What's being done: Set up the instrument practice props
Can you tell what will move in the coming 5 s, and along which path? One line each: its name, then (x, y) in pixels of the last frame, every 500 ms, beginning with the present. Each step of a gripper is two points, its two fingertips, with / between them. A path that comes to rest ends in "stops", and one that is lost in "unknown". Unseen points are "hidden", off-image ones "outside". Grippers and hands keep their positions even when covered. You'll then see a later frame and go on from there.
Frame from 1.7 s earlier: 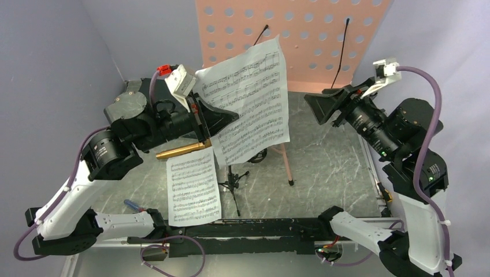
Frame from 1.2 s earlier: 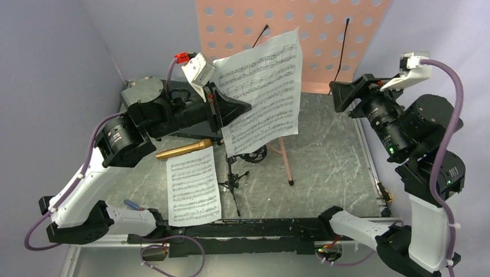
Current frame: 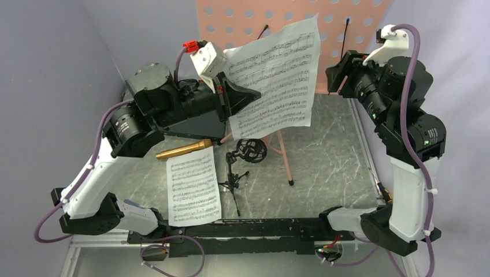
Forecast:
sheet music page: (272, 80) (273, 71) (274, 60) (270, 37) (274, 34) (278, 31) (283, 30) (282, 29) (286, 30) (292, 33) (295, 36)
robot's left gripper: (261, 93)/(261, 93) (259, 92)/(259, 92) (262, 77)/(262, 77) (259, 52)/(259, 52) (268, 49)/(268, 49) (267, 40)/(267, 40) (271, 38)/(271, 38) (270, 32)/(270, 32) (275, 34)/(275, 34) (284, 39)/(284, 39) (291, 45)/(291, 45)
robot's right gripper: (329, 69)/(348, 71) (323, 72)/(340, 71) (328, 63)/(340, 63) (330, 60)/(343, 60) (335, 58)/(340, 58) (336, 58)/(337, 57) (335, 61)/(336, 61) (332, 66)/(333, 65) (330, 66)/(330, 66) (326, 67)/(327, 66) (324, 68)/(325, 68)

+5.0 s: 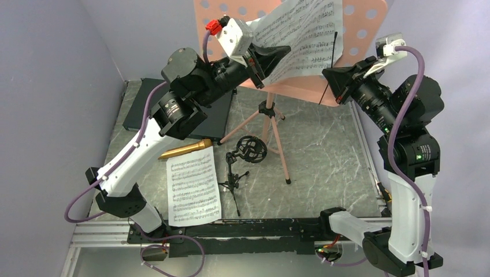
sheet music page: (296, 37) (277, 26) (274, 22) (269, 21) (268, 23) (267, 24) (273, 27) (273, 31) (248, 29) (261, 31) (271, 24)
robot's left gripper: (290, 47)/(290, 47) (266, 36)/(266, 36) (263, 23)/(263, 23) (260, 19)/(260, 19) (253, 19)/(253, 19) (249, 18)/(249, 18) (256, 21)/(256, 21) (261, 29)/(261, 29) (234, 26)/(234, 26) (252, 35)/(252, 35) (262, 19)/(262, 19)

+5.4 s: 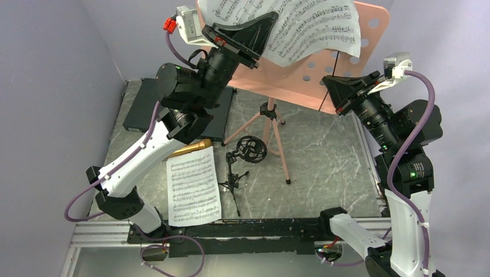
sheet music page: (283, 18) (282, 14) (285, 13) (293, 16) (304, 32) (306, 44) (317, 50) (319, 47) (322, 44) (330, 46) (337, 50)
robot's left gripper: (275, 12)/(275, 12) (279, 8)/(279, 8) (277, 6)/(277, 6) (277, 4)/(277, 4) (291, 34)/(291, 34) (293, 48)/(293, 48) (303, 59)/(303, 60) (297, 62)/(303, 67) (291, 61)/(291, 61) (299, 59)/(299, 59) (299, 64)/(303, 69)

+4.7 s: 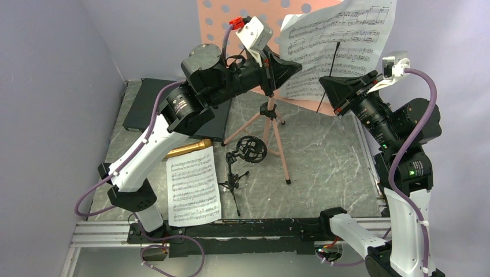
robot's left gripper: (301, 66)/(301, 66) (295, 65)/(303, 74) (293, 70)/(295, 72) (288, 68)/(288, 68) (285, 67)/(285, 67) (284, 70)/(284, 70) (284, 75)/(286, 76) (279, 70)/(287, 77) (268, 71)/(284, 85) (242, 95)/(262, 112) (195, 145)/(217, 149)
robot's right gripper: (321, 77)/(322, 76) (320, 77)/(321, 76) (319, 77)/(320, 76) (319, 77)/(320, 76) (319, 76)/(320, 76) (319, 76)/(320, 76) (318, 76)/(319, 76) (314, 79)/(318, 78) (312, 84)/(323, 79) (318, 99)/(331, 92) (315, 128)/(327, 121)

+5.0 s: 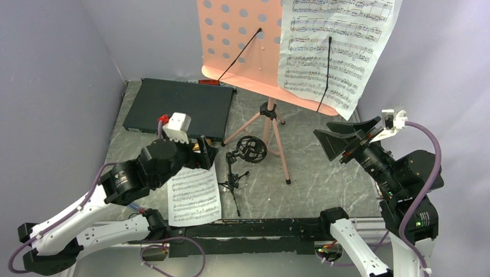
sheet music page: (193, 188) (193, 188) (193, 188) (190, 190) (184, 193) (199, 173) (220, 149) (239, 148) (261, 154) (273, 159) (273, 160)
robot's left gripper: (195, 144)/(218, 149) (187, 170)/(209, 166) (198, 176)/(219, 171) (201, 179)/(213, 176) (197, 175)/(197, 175) (189, 146)/(189, 146) (228, 137)/(228, 137) (251, 139)/(251, 139) (285, 153)/(285, 153) (295, 155)/(295, 155) (296, 153)/(297, 154)
robot's right gripper: (315, 128)/(327, 121) (314, 136)/(325, 130) (314, 137)/(325, 131) (314, 137)/(325, 131) (313, 139)/(324, 132) (304, 141)/(316, 130) (295, 147)/(301, 136) (295, 146)/(299, 136) (292, 144)/(294, 136) (291, 142)/(292, 137) (291, 139)/(292, 137)

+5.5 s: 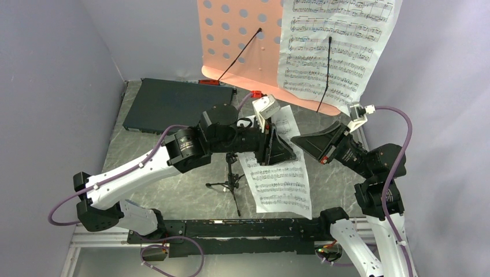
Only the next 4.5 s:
sheet music page: (276, 163) (277, 161) (280, 159) (281, 153) (276, 141) (269, 148) (269, 154) (278, 152) (294, 126) (309, 90)
robot's left gripper: (293, 151)/(296, 156) (260, 136)/(272, 154) (235, 138)/(250, 155) (256, 156)/(256, 156) (255, 157)/(255, 157) (244, 175)/(244, 175) (250, 181)/(250, 181) (248, 164)/(251, 186) (246, 115)/(264, 137) (226, 70)/(252, 92)
robot's right gripper: (292, 136)/(292, 136) (294, 137)/(294, 137) (305, 140)/(305, 139) (305, 139)/(305, 136) (293, 145)/(297, 134) (293, 145)/(298, 134) (292, 152)/(293, 140) (291, 148)/(291, 148) (324, 125)/(324, 125) (330, 88)/(331, 88)

